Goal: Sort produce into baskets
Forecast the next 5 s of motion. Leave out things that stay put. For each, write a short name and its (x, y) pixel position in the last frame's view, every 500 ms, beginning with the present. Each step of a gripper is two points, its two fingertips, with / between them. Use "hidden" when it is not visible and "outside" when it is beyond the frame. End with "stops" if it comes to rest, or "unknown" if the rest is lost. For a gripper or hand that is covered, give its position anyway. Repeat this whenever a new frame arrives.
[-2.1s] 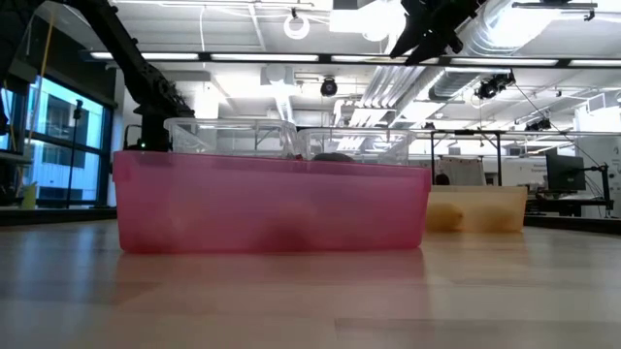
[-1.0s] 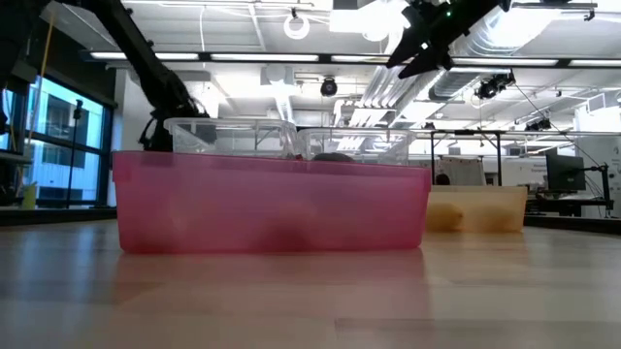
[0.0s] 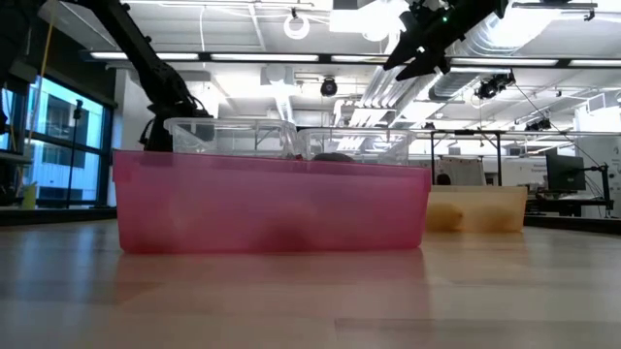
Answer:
pale round vegetable: hidden hidden hidden hidden (113, 215) (109, 216) (124, 216) (122, 217) (127, 218) stops
robot's left gripper: (149, 199)/(149, 199) (144, 204)/(144, 204) (147, 210)/(147, 210) (145, 196)/(145, 196) (143, 212)/(143, 212) (177, 167)/(177, 167) (196, 60)/(197, 60) (124, 73)/(133, 64) (123, 154)/(114, 149) (135, 167)/(123, 169) (127, 194)/(108, 201)
robot's right gripper: (385, 69)/(397, 79) (386, 71)/(397, 81) (386, 71)/(397, 81) (386, 71)/(397, 81) (386, 70)/(396, 80) (385, 69)/(395, 78) (381, 62)/(391, 74) (359, 16)/(367, 40) outside/(352, 18) outside/(355, 26) (347, 1)/(357, 30)

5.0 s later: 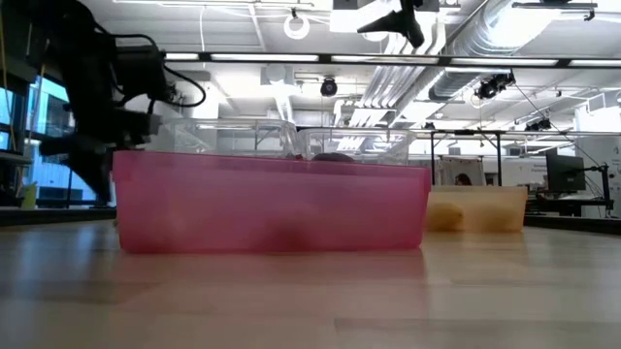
pale round vegetable: (127, 218) hidden hidden hidden hidden hidden (244, 65) hidden hidden hidden hidden
robot's left gripper: (127, 194)/(108, 201) (139, 208)/(117, 217) (144, 217)/(121, 228) (137, 209)/(133, 211) (159, 116)/(162, 118) (231, 13)/(231, 2) (264, 89)/(268, 70) outside (208, 34)/(208, 33) (183, 77)/(183, 77) (181, 73)/(181, 73)
robot's right gripper: (347, 1)/(357, 30) (347, 5)/(359, 33) (344, 11)/(356, 38) (338, 1)/(349, 30) outside outside outside outside (470, 20)/(470, 23) (468, 34)/(468, 34) (476, 50)/(476, 50)

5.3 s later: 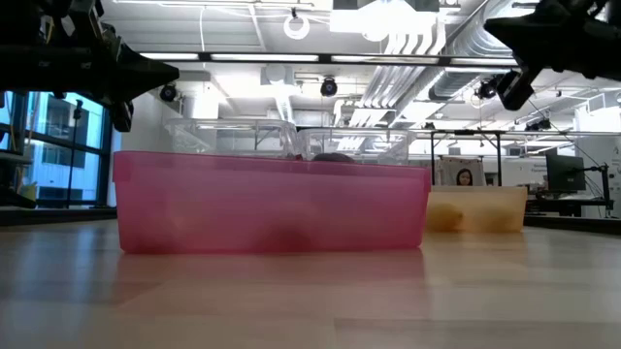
robot's left gripper: (181, 73)/(181, 73) (181, 81)/(181, 81) (169, 124)/(169, 123) (164, 81)/(164, 81) (164, 83)/(164, 83) (162, 82)/(162, 82) (162, 87)/(162, 87) stops
robot's right gripper: (482, 28)/(482, 28) (500, 52)/(500, 52) (508, 127)/(508, 127) (515, 47)/(515, 48) (515, 68)/(515, 68) (515, 68)/(515, 68) (515, 68)/(515, 68) (515, 68)/(515, 68) (515, 68)/(515, 68) (515, 68)/(515, 68) (499, 77)/(499, 77)

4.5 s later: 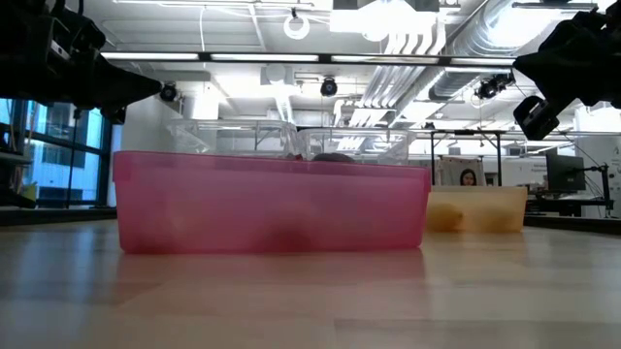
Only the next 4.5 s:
robot's right gripper: (515, 68)/(515, 68) (499, 77)/(499, 77) (495, 88)/(495, 88) stops

